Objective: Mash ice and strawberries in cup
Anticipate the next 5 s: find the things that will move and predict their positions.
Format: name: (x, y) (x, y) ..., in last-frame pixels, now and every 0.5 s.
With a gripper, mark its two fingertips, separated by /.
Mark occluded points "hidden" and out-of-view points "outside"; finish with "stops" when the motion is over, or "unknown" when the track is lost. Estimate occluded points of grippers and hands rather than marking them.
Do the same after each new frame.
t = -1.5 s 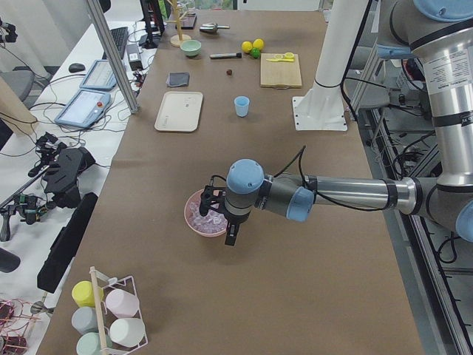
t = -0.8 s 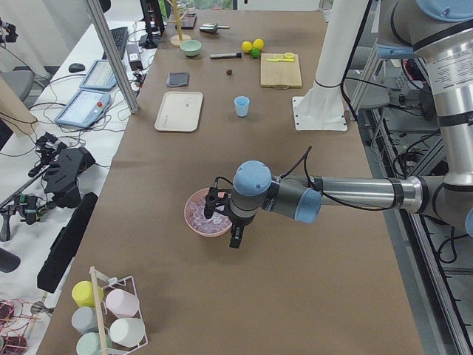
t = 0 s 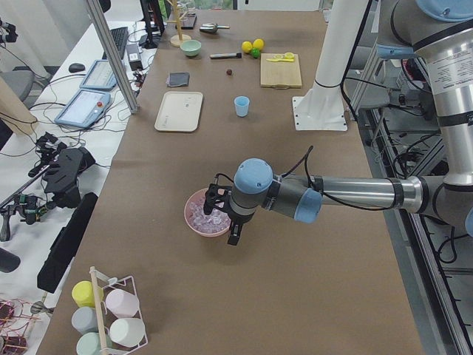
robot's left gripper: (231, 240)/(237, 215) (231, 239)/(237, 215) (231, 237)/(238, 212) (230, 237)/(237, 212) (225, 233)/(232, 208) (211, 216)/(224, 196) (202, 212)/(218, 198) (206, 217)/(222, 207) (208, 220)/(222, 211) (210, 221)/(223, 213) (206, 222)/(219, 214)

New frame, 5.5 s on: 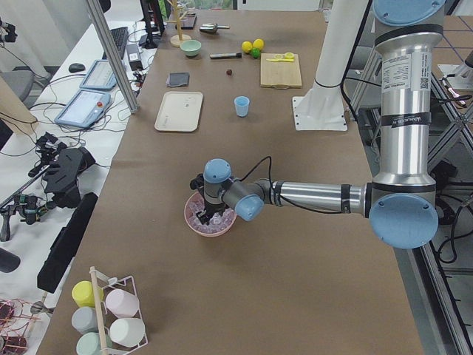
robot's left gripper: (207, 224)/(220, 216) (213, 224)/(219, 220) (213, 218)/(218, 215) (211, 201)/(216, 197) (201, 164)/(205, 160) (211, 125)/(214, 121) (230, 106)/(232, 102) (240, 101)/(241, 97) (243, 102)/(245, 98) (237, 103)/(242, 91) (218, 116)/(226, 104)

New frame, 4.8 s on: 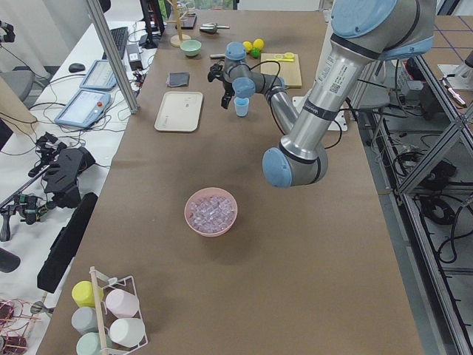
robot's left gripper: (226, 109)/(233, 97) (208, 133)/(218, 121) (208, 168)/(217, 152) (214, 197)/(217, 178) (212, 211)/(215, 192) (211, 218)/(213, 198) (210, 219)/(211, 200) (208, 218)/(208, 199) (209, 219)/(209, 199) (209, 221)/(209, 203) (209, 217)/(209, 207)

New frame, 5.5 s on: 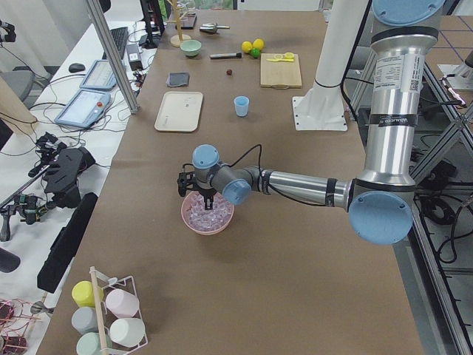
clear ice cube: (208, 209) (206, 191) (211, 167) (221, 139) (231, 111) hidden hidden hidden hidden hidden hidden
robot's left gripper: (209, 209)/(209, 199) (208, 197)/(209, 187) (202, 161)/(203, 151) (216, 122)/(217, 115) (232, 103)/(233, 96) (237, 101)/(237, 95) (240, 102)/(241, 96) (237, 102)/(238, 89) (227, 116)/(230, 101) (223, 133)/(226, 118) (222, 136)/(225, 121)
robot's right gripper: (243, 3)/(241, 0) (243, 3)/(241, 0) (242, 3)/(240, 0) (242, 3)/(240, 0) (242, 3)/(240, 0) (242, 3)/(241, 0) (242, 3)/(241, 0) (239, 5)/(237, 2) (230, 22)/(229, 18) (229, 53)/(228, 46) (231, 70)/(230, 62)

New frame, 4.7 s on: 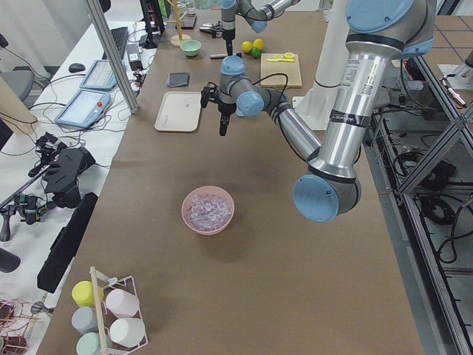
red strawberry: hidden hidden hidden hidden (224, 68) (229, 76) (238, 89) (242, 97) hidden hidden hidden
robot's left gripper: (222, 136)/(225, 120) (222, 136)/(225, 121) (221, 136)/(225, 121) (221, 137)/(224, 122) (214, 149)/(219, 134) (203, 183)/(211, 166) (200, 198)/(208, 179) (201, 201)/(210, 182) (201, 203)/(209, 183) (202, 209)/(211, 189) (200, 208)/(209, 187)
robot's right gripper: (230, 61)/(229, 54) (231, 71)/(230, 64) (229, 75)/(228, 68) (229, 75)/(229, 72) (225, 70)/(224, 67) (226, 77)/(226, 74) (239, 94)/(239, 91) (242, 101)/(242, 98) (238, 99)/(237, 92) (224, 70)/(224, 63) (218, 51)/(218, 43)

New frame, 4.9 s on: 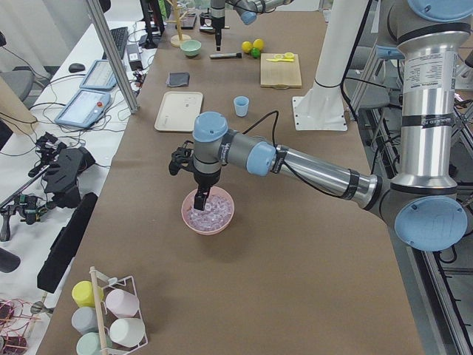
metal muddler with black tip: (225, 55) (225, 55) (225, 55) (225, 55) (225, 55) (225, 56) (225, 56) (225, 58) (230, 67) (234, 77) (236, 82)
robot's left gripper: (201, 209)/(209, 187) (198, 204)/(207, 183) (195, 202)/(205, 181) (194, 201)/(203, 180) (194, 201)/(203, 180) (193, 202)/(202, 181) (193, 205)/(201, 184) (193, 209)/(201, 187) stops
robot's right gripper: (219, 52)/(219, 44) (216, 52)/(216, 44) (216, 57)/(216, 50) (218, 61)/(218, 55) (218, 61)/(218, 58) (213, 51)/(213, 50) (217, 55)/(215, 53) (215, 57)/(213, 55) (217, 66)/(215, 64) (224, 74)/(222, 73) (232, 78)/(230, 76)

